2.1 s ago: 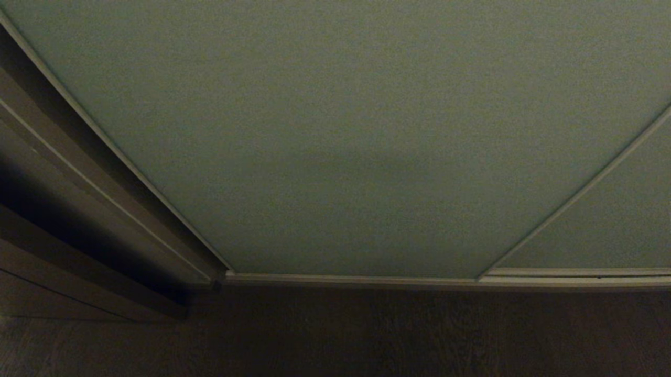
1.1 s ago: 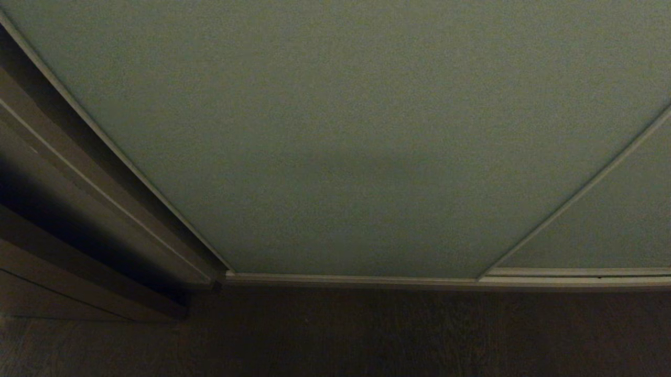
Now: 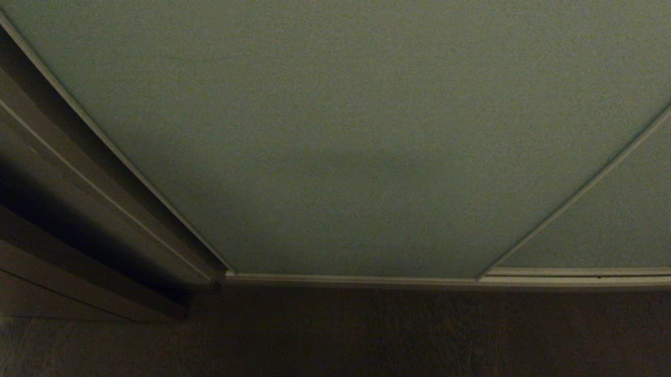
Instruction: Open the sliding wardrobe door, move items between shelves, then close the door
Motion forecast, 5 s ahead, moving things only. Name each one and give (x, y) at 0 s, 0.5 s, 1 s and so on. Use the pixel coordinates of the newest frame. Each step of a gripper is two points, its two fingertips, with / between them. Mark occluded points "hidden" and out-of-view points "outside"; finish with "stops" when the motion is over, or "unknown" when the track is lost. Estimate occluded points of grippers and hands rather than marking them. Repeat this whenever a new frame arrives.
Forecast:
pale green sliding wardrobe door: (354, 115) (354, 115) (354, 115) (354, 115) (354, 115) (354, 115) (354, 115) (354, 115) (359, 116) (376, 119) (406, 124)

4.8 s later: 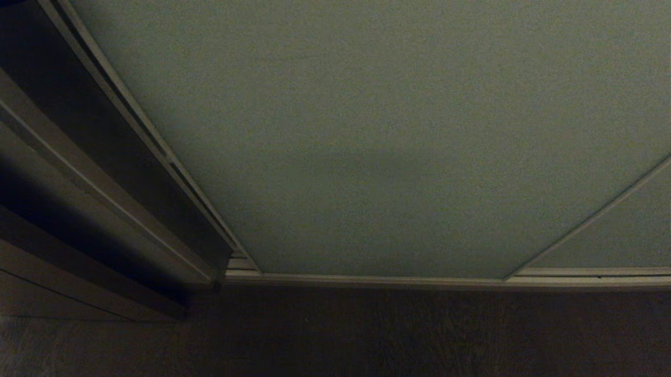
pale green sliding wardrobe door: (393, 121) (426, 127) (451, 131) (476, 134) (501, 137) (525, 142) (544, 149) (560, 155) (570, 161) (578, 167) (584, 171)
robot's left gripper: outside outside outside outside (302, 3)/(303, 3) outside (77, 106)/(78, 106) outside outside outside outside

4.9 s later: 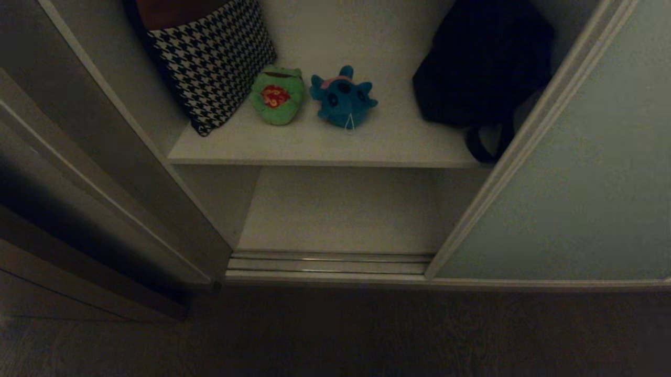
pale green sliding wardrobe door: (583, 171) (586, 173) (589, 176) (589, 176) (592, 187) (596, 199) stops
green frog plush toy: (277, 94) (277, 94) (277, 94) (277, 94) (276, 101) (275, 108) stops
robot's left gripper: outside outside outside outside outside outside outside outside (70, 33)/(71, 33) (209, 97)/(233, 94) (224, 112)/(258, 106)

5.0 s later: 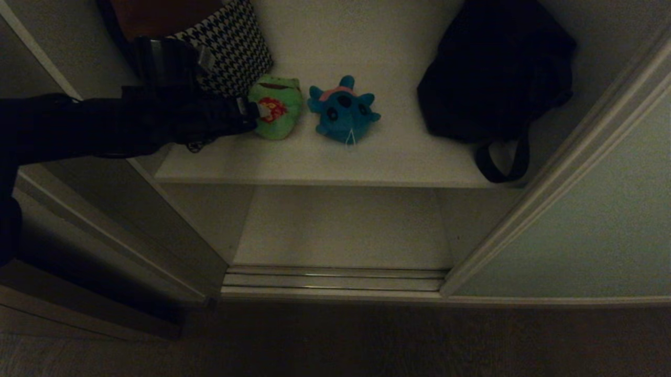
pale green sliding wardrobe door: (596, 199) (596, 199) (596, 199) (596, 199) (596, 199) (596, 199) (596, 199) (596, 199) (595, 197) (594, 192) (591, 179)
green frog plush toy: (275, 108) (275, 108) (273, 107) (273, 105) (267, 86) (238, 93) (153, 211) (111, 319) (105, 359) (107, 371) (112, 371)
robot's left gripper: (224, 112)/(258, 106) (232, 111)/(268, 100) (239, 115)/(271, 106) (257, 104)/(260, 103) (251, 85)/(253, 84) (226, 74)/(230, 73) (120, 191)/(125, 191) (36, 341)/(41, 342) outside outside outside

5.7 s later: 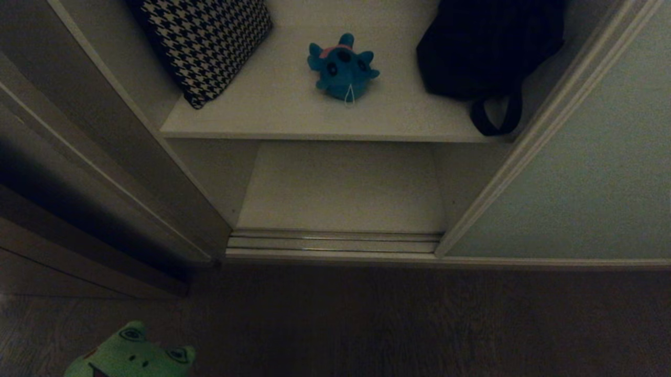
green frog plush toy: (121, 371) (158, 350) (196, 329) (230, 301) (247, 248) (259, 200) (263, 169) (261, 175) (261, 179) stops
robot's left gripper: outside (104, 365)/(109, 366) (163, 348)/(167, 349) (216, 288)/(219, 288) (240, 235)/(243, 235) (243, 197)/(246, 197) (247, 170)/(249, 170) (246, 179)/(248, 179) (245, 178)/(248, 178) (233, 174)/(254, 173) (225, 165)/(247, 161)

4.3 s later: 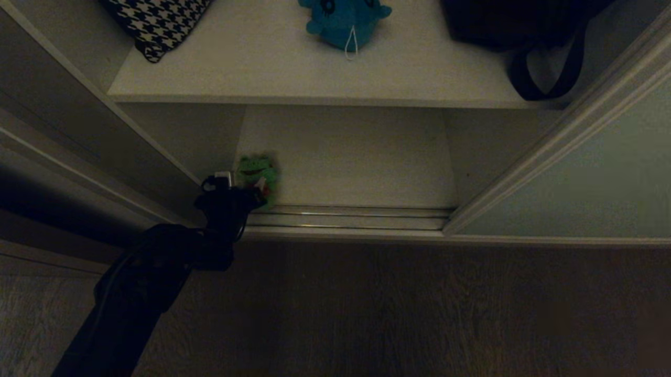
green frog plush toy: (257, 182) (257, 182) (257, 182) (257, 182) (257, 181) (257, 178) (258, 175) (260, 173) (262, 172) (265, 166) (259, 166)
robot's left gripper: (236, 175)/(253, 175) (221, 162)/(248, 158) (239, 177)/(240, 177) (243, 201)/(243, 201) (249, 208)/(249, 208) (254, 210)/(254, 210) (251, 184)/(251, 184) (258, 190)/(258, 190) (255, 197)/(256, 197) (253, 185)/(253, 185) (242, 178)/(242, 178)

